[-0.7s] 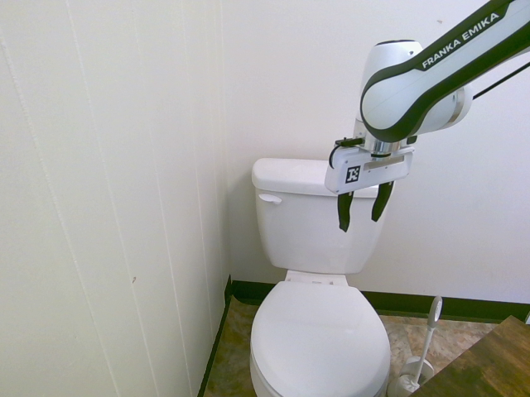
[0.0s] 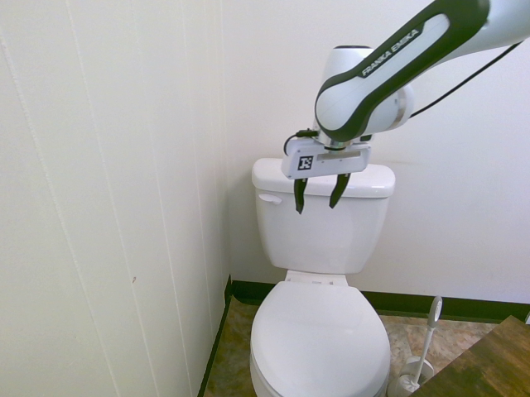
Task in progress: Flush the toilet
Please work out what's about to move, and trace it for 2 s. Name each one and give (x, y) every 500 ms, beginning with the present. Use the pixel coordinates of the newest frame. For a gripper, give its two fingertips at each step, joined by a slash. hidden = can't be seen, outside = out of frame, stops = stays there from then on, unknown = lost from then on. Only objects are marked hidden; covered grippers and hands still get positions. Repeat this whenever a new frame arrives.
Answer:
white Franka gripper with black fingers: (300, 213)/(332, 207) (263, 192)/(295, 189) (261, 192)/(285, 190) (264, 193)/(276, 192) (267, 196)/(270, 196)

